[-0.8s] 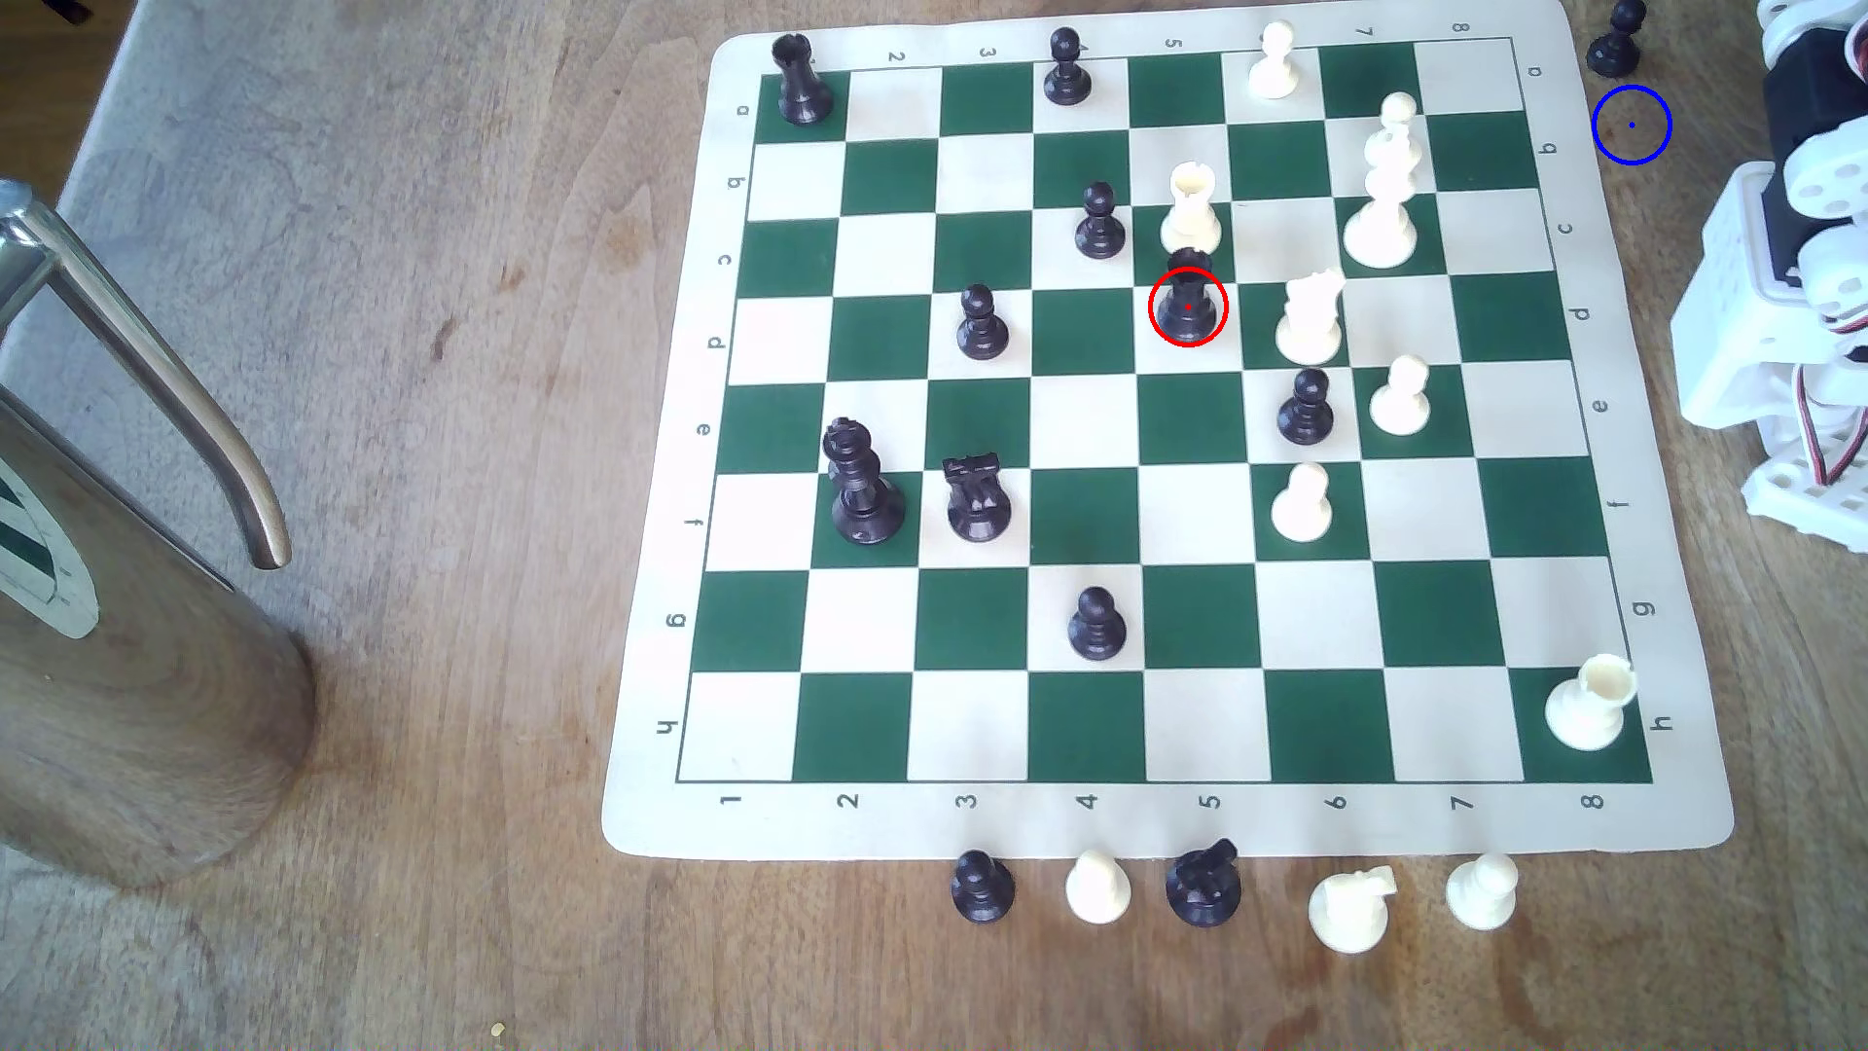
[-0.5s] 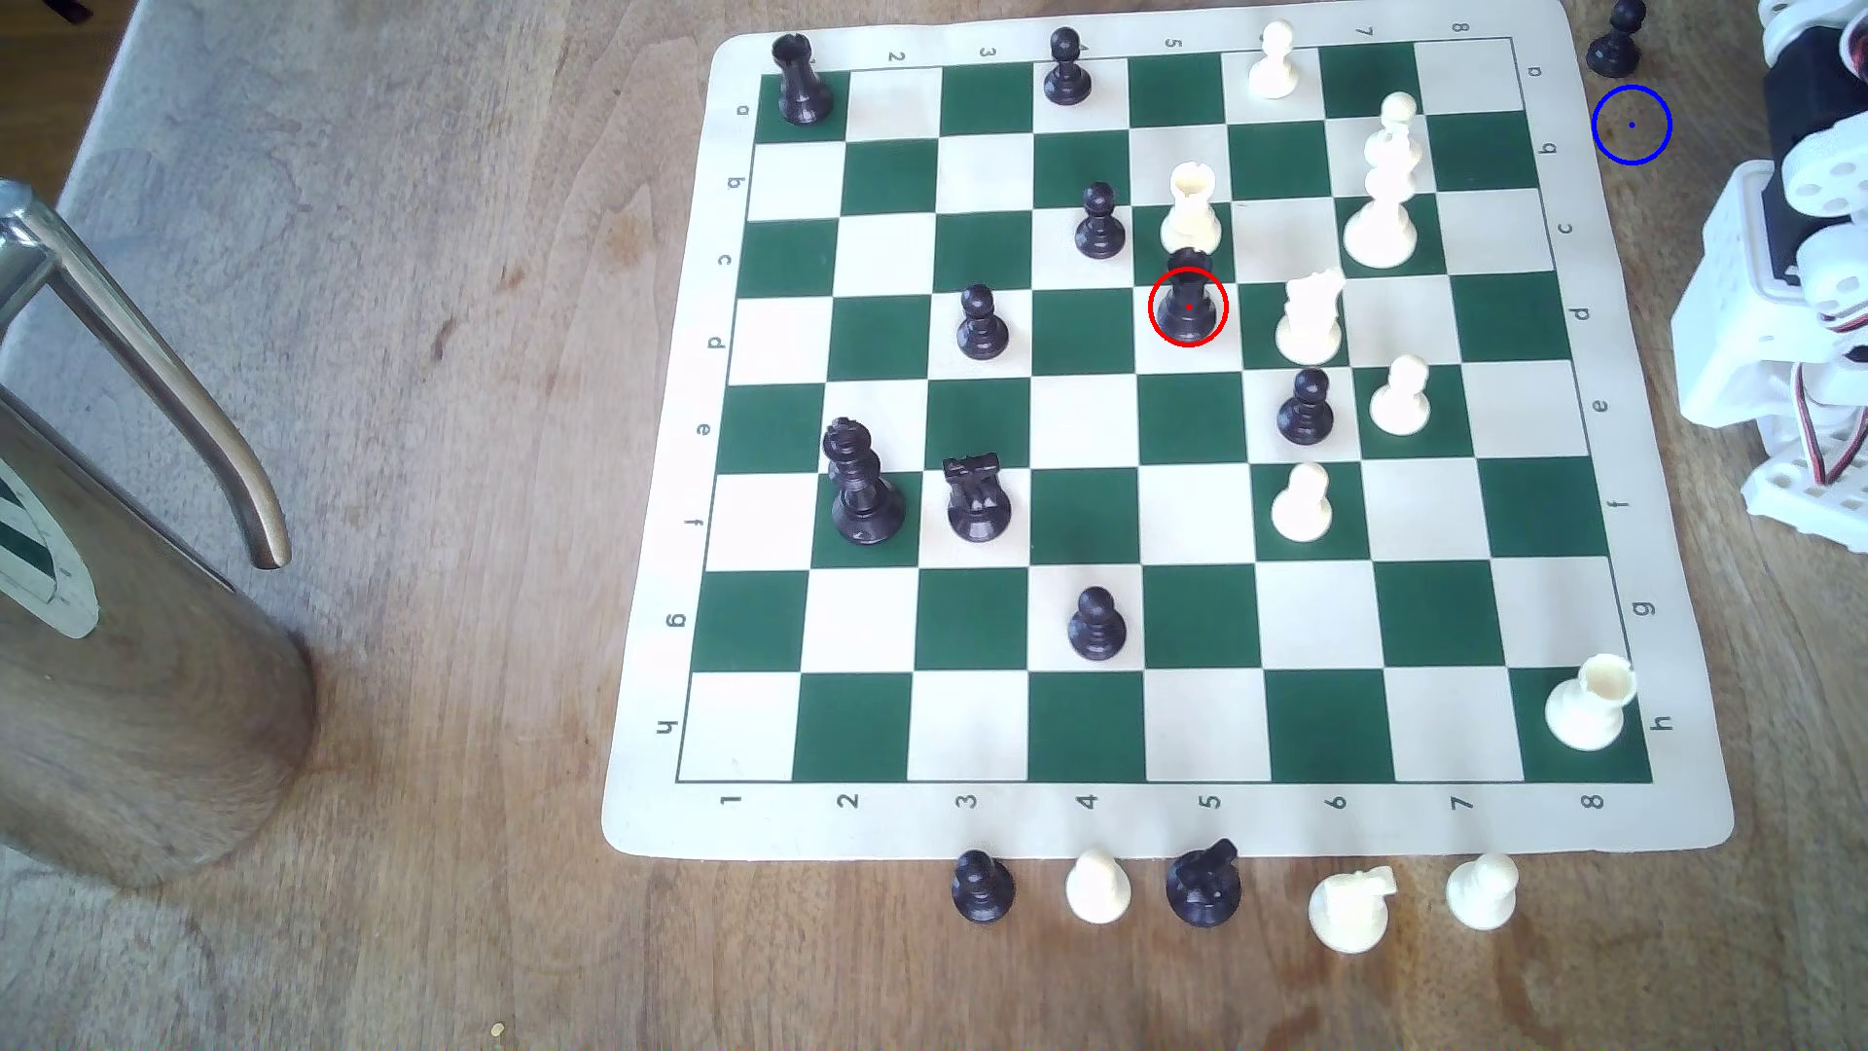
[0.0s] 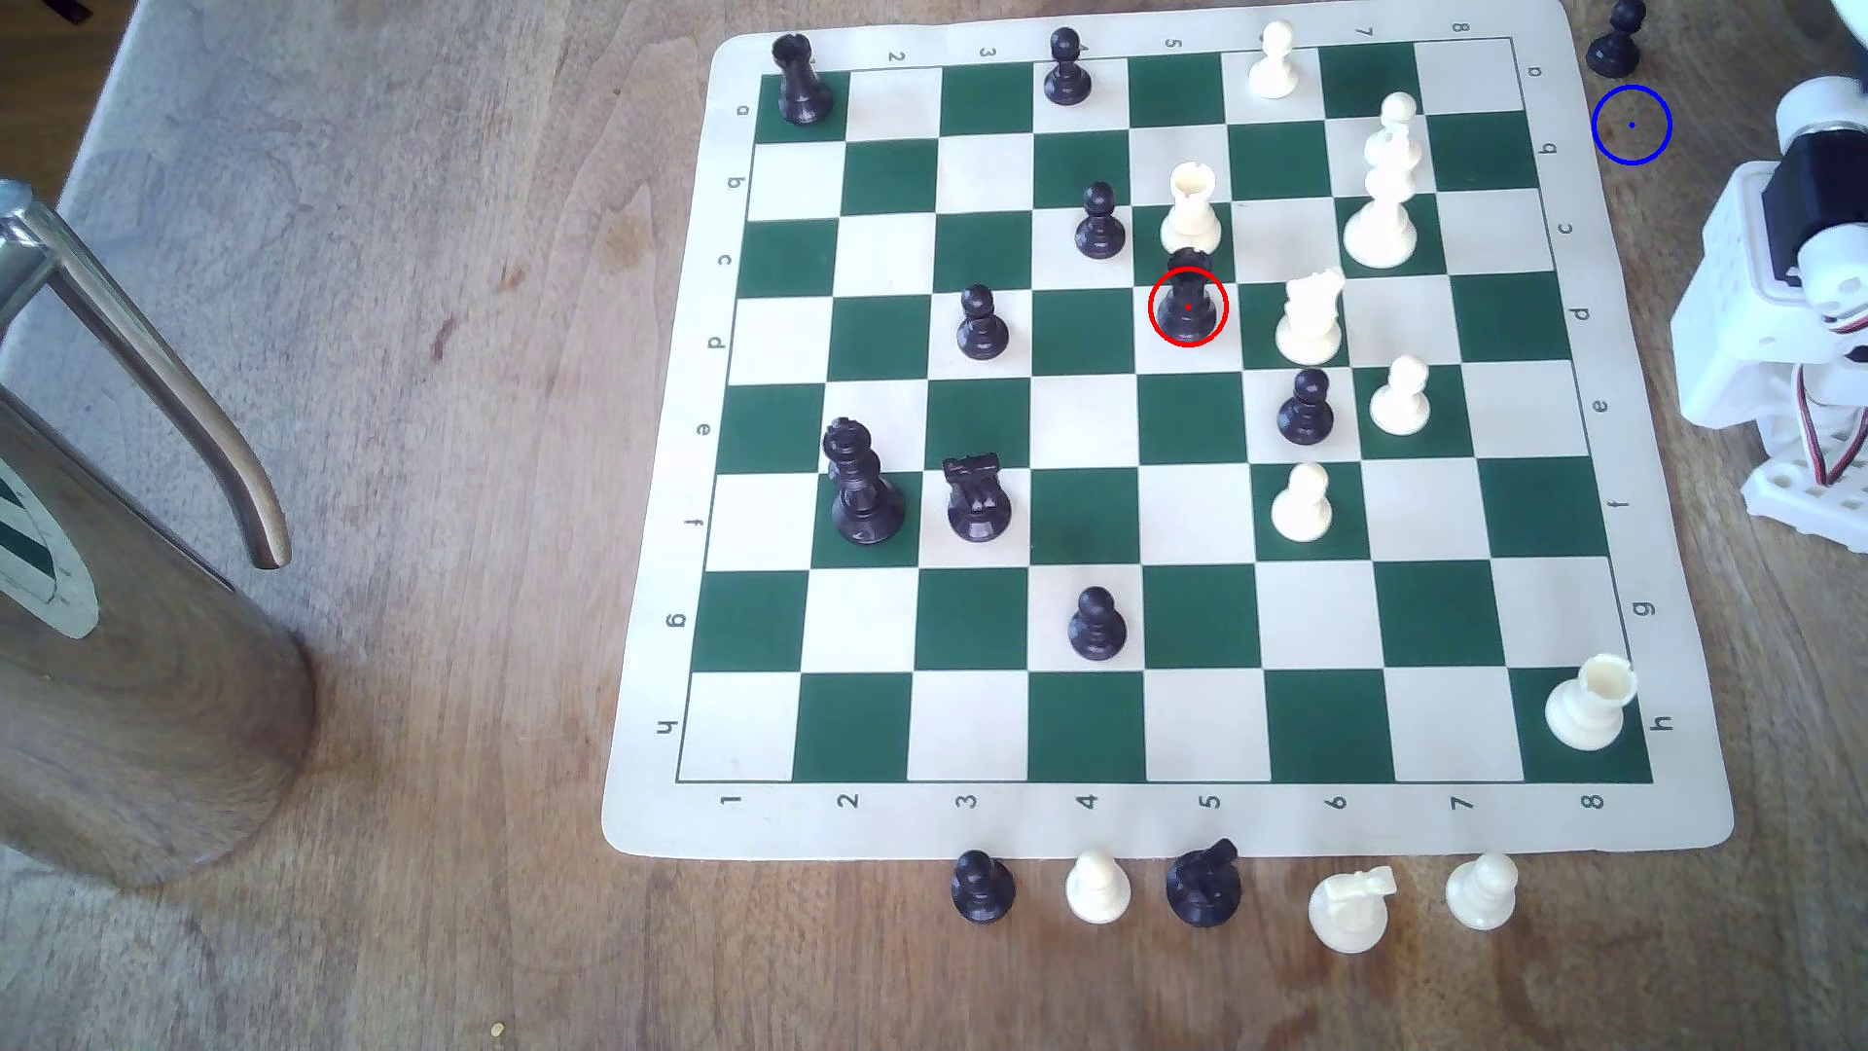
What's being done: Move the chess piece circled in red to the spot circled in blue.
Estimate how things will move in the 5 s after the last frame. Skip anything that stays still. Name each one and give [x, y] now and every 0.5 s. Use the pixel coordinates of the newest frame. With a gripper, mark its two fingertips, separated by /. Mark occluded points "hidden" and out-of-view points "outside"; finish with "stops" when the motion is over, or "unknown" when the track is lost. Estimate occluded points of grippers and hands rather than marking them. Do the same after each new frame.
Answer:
black rook: [1185, 298] [1185, 298] [1185, 298] [1185, 298] [1185, 298] [1187, 299] [1190, 300] [1193, 299] [1198, 296] [1255, 231] [1347, 124]
gripper: outside outside [1283, 179]/[1284, 177] [1195, 198]/[1201, 192] [1174, 268]/[1195, 246] [1192, 275]/[1217, 248] [1196, 294]/[1223, 264] [1185, 310]/[1212, 278] [1174, 305]/[1202, 274] [1177, 311]/[1187, 299] [1180, 192]/[1192, 181]

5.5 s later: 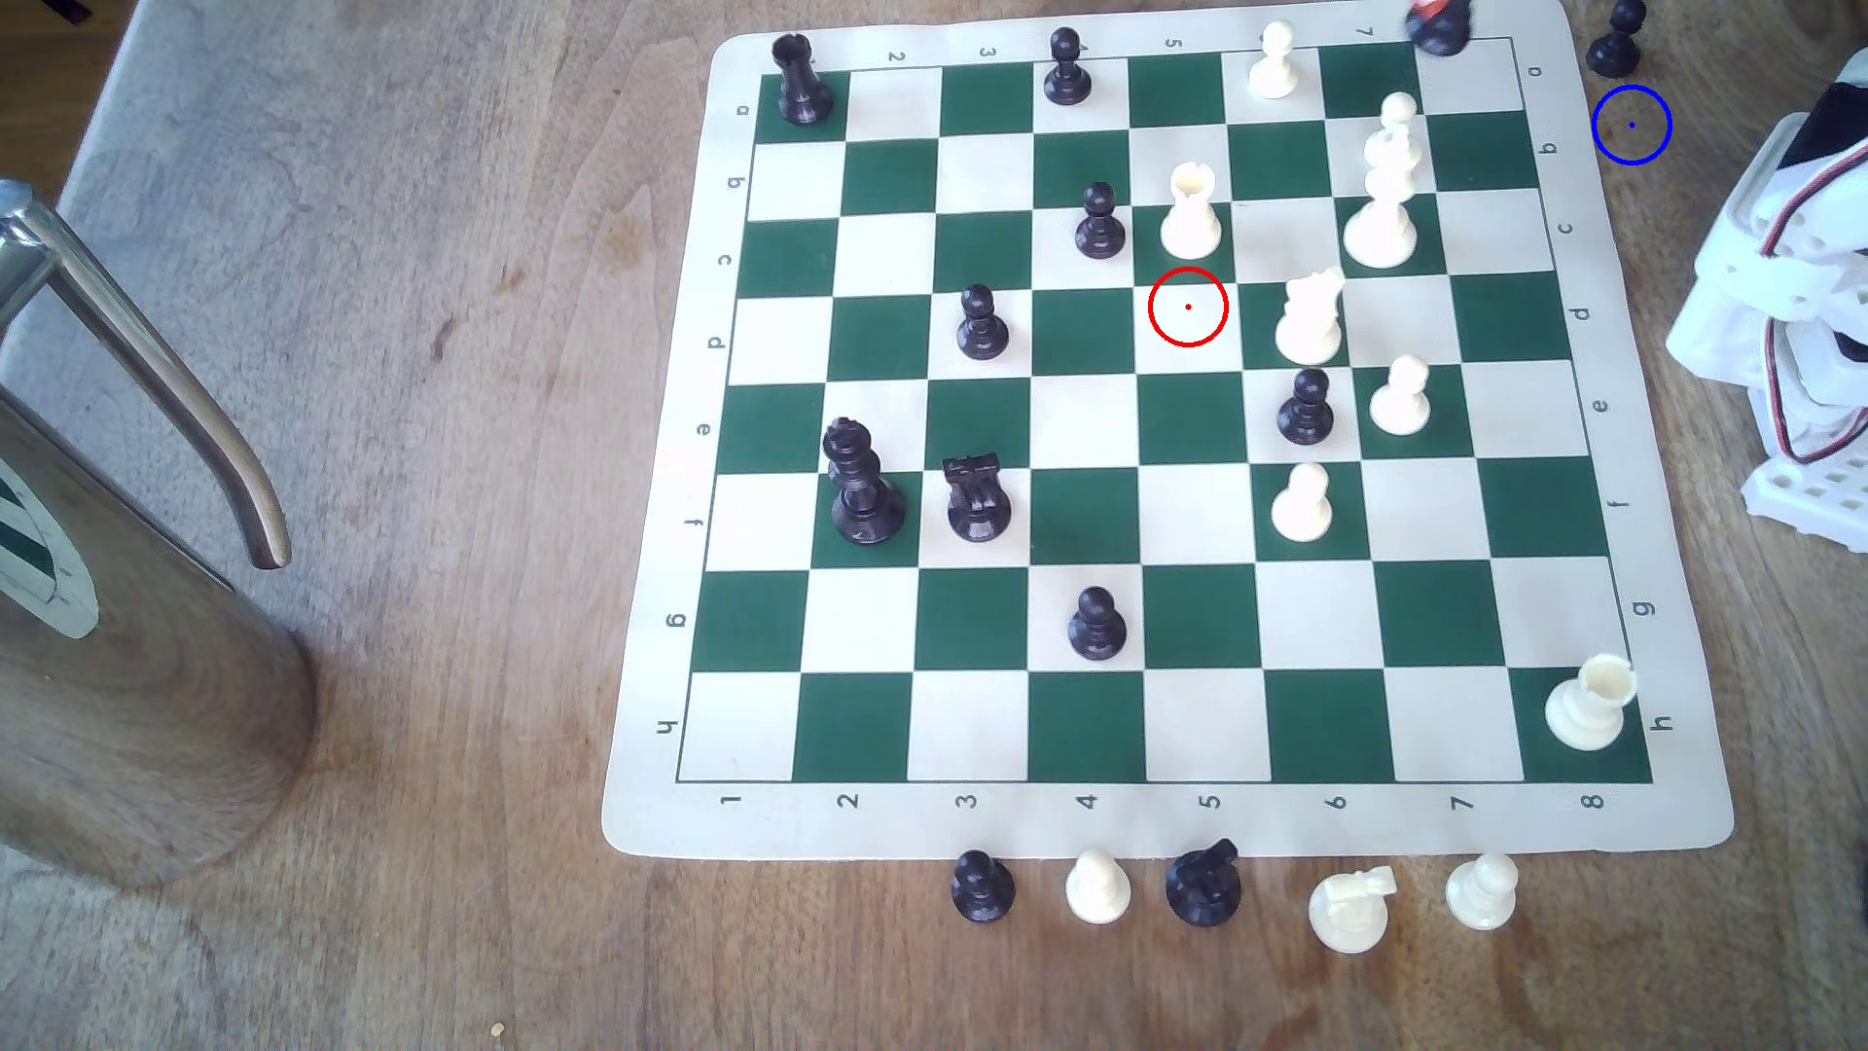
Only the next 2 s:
black rook: [1439, 18] [1525, 36] [1612, 54] [1640, 71] [1632, 85]
gripper: [1422, 10]/[1437, 2] [1571, 33]/[1588, 28] [1630, 46]/[1647, 43] [1616, 73]/[1632, 70] [1606, 76]/[1622, 73]

